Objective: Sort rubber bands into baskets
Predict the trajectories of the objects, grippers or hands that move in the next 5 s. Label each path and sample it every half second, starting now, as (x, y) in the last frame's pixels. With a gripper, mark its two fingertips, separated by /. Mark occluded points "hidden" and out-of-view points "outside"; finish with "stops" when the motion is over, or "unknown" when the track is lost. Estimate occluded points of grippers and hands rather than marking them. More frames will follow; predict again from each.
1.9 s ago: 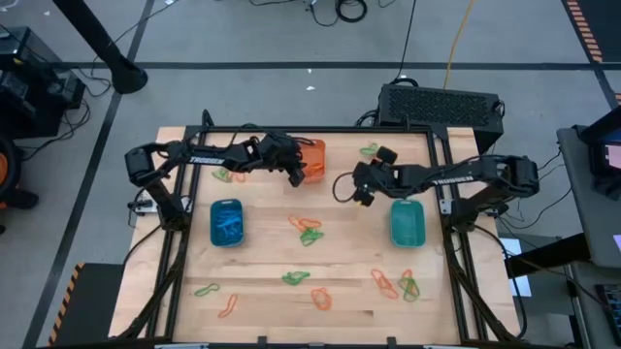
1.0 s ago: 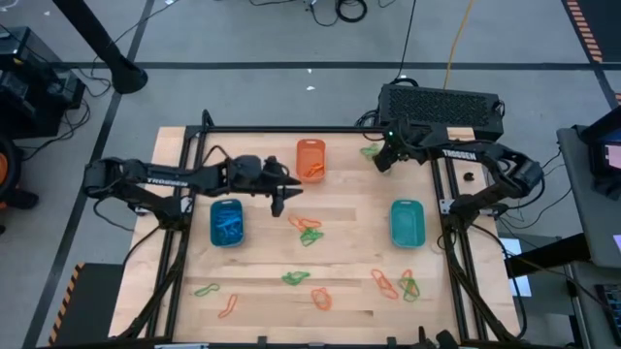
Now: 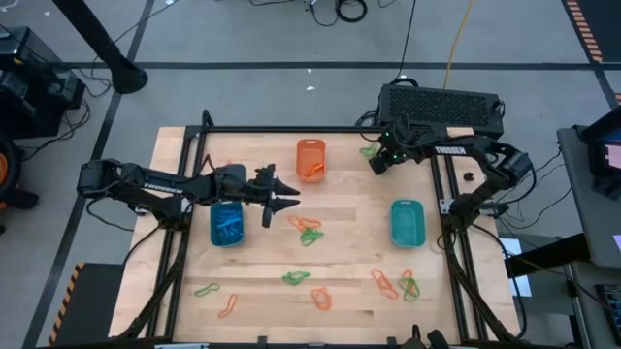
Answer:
orange rubber band: hidden (377, 167) (377, 167) (377, 167) (377, 167) hidden hidden hidden hidden hidden (337, 205)
robot's left gripper: (300, 194)/(300, 202) (301, 193)/(300, 201) (301, 192)/(301, 201) (302, 194)/(302, 202) (302, 194)/(302, 202) (302, 194)/(302, 202) (302, 194)/(302, 202) (302, 194)/(302, 202) (302, 194)/(302, 202) (316, 194)/(317, 200) (332, 207)/(332, 212)
robot's right gripper: (383, 158)/(384, 158) (398, 141)/(398, 140) (392, 155)/(392, 155) (390, 162)/(390, 161) (398, 163)/(401, 162) (384, 169)/(388, 166) (375, 175)/(379, 173) (376, 175)/(378, 174) (374, 169)/(374, 169) (349, 189)/(349, 189) (342, 209)/(342, 209)

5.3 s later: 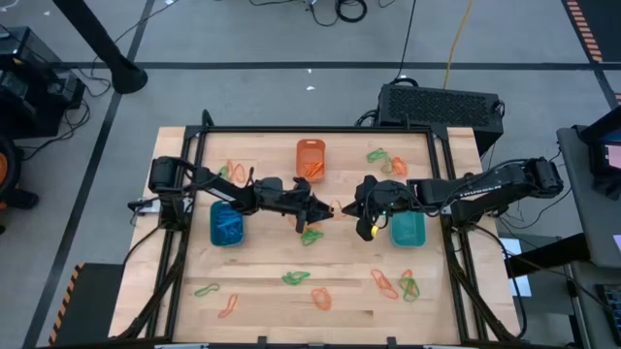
orange rubber band: (338, 209) (336, 204) (332, 188) (323, 172) (315, 160) (314, 165) stops
robot's left gripper: (334, 210)/(333, 216) (333, 207)/(333, 207) (323, 169)/(323, 169) (311, 155)/(311, 155) (309, 154)/(311, 157) (307, 153)/(311, 158) (306, 158)/(309, 164) (321, 194)/(323, 201) (338, 215)/(338, 223) stops
robot's right gripper: (342, 210)/(342, 210) (342, 212)/(342, 211) (350, 216)/(351, 211) (351, 217)/(352, 211) (351, 217)/(352, 211) (351, 217)/(352, 211) (351, 218)/(352, 213) (356, 250)/(355, 245) (383, 289)/(383, 286) (392, 301)/(393, 298) (390, 304)/(391, 300)

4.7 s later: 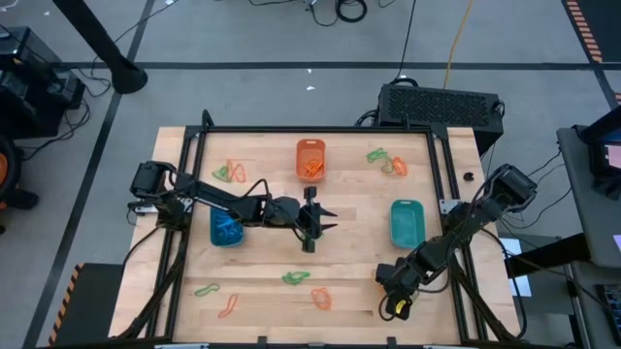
orange rubber band: hidden hidden hidden hidden hidden hidden (361, 279) (354, 270) (346, 261) (341, 254) (342, 253)
robot's left gripper: (338, 216)/(337, 224) (337, 216)/(337, 224) (337, 216)/(337, 224) (336, 216)/(336, 225) (336, 216)/(336, 225) (337, 220)/(336, 228) (340, 255)/(335, 263) (348, 262)/(343, 269) (349, 260)/(344, 267) (351, 253)/(347, 261) (348, 257)/(347, 257)
robot's right gripper: (391, 303)/(392, 299) (389, 303)/(389, 302) (389, 293)/(389, 293) (391, 297)/(391, 295) (390, 301)/(392, 293) (391, 301)/(391, 300) (366, 289)/(366, 289) (351, 272)/(351, 272) (347, 262)/(347, 262) (345, 262)/(345, 262) (347, 257)/(347, 256)

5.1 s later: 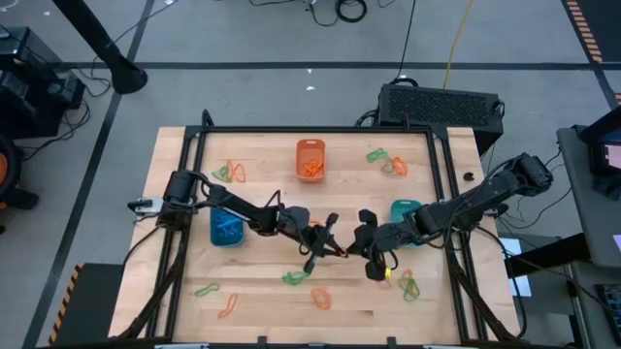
orange rubber band: (343, 253) (343, 217) (323, 166) (316, 160) (314, 165) stops
robot's left gripper: (348, 257)/(347, 257) (343, 214)/(343, 214) (321, 158)/(321, 158) (313, 157)/(313, 157) (311, 157)/(312, 158) (307, 155)/(310, 159) (300, 147)/(304, 152) (282, 158)/(287, 164) (256, 173)/(261, 178) (234, 177)/(240, 181) (235, 169)/(241, 173)
robot's right gripper: (346, 252)/(346, 251) (343, 240)/(342, 230) (349, 196)/(349, 186) (346, 185)/(349, 177) (340, 184)/(344, 174) (354, 179)/(358, 170) (359, 179)/(363, 170) (360, 180)/(364, 171) (361, 181)/(365, 171) (356, 184)/(360, 175) (350, 185)/(353, 175)

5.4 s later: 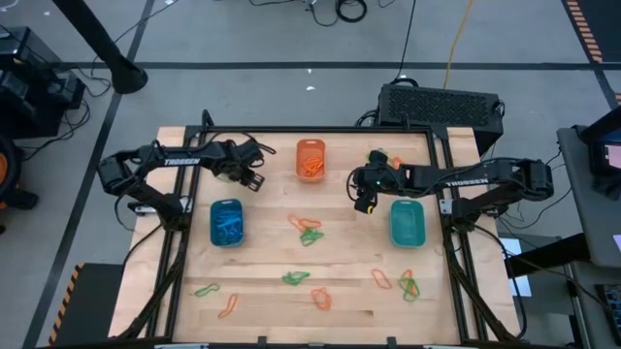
robot's left gripper: (242, 175)/(248, 178) (242, 179)/(248, 182) (243, 178)/(245, 180) (265, 167)/(265, 167) (306, 159)/(307, 159) (308, 154)/(309, 154) (304, 153)/(307, 157) (305, 146)/(309, 151) (311, 171)/(311, 177) (313, 180)/(313, 187) (313, 180)/(313, 187)
robot's right gripper: (350, 185)/(353, 175) (351, 185)/(353, 175) (350, 185)/(353, 175) (352, 186)/(355, 176) (352, 185)/(355, 176) (353, 186)/(356, 176) (371, 178)/(375, 169) (385, 173)/(391, 165) (400, 166)/(409, 162) (395, 173)/(403, 170) (399, 171)/(402, 170)

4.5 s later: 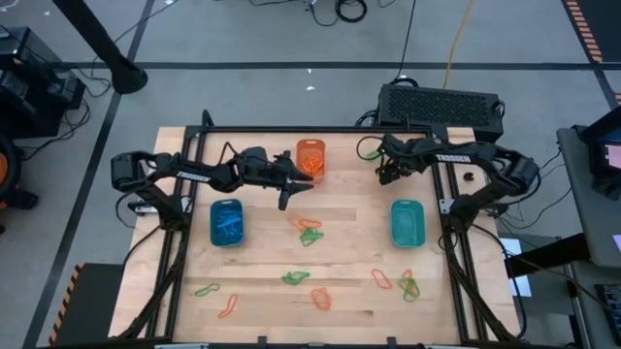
orange rubber band: hidden hidden hidden hidden (324, 180) (324, 181) (325, 181) (325, 181) (314, 170) (311, 162) (313, 162)
robot's left gripper: (313, 180)/(313, 187) (313, 180)/(313, 187) (314, 180)/(314, 187) (314, 178)/(314, 186) (318, 178)/(318, 185) (325, 183)/(325, 190) (325, 182)/(325, 188) (325, 184)/(325, 184) (318, 166)/(318, 166) (309, 152)/(309, 152) (311, 152)/(312, 153)
robot's right gripper: (395, 173)/(403, 170) (399, 171)/(402, 170) (388, 164)/(388, 164) (345, 163)/(345, 163) (330, 171)/(330, 171) (331, 171)/(331, 171) (329, 170)/(329, 170) (330, 173)/(332, 169) (341, 175)/(347, 166) (346, 182)/(351, 173) (345, 184)/(350, 175)

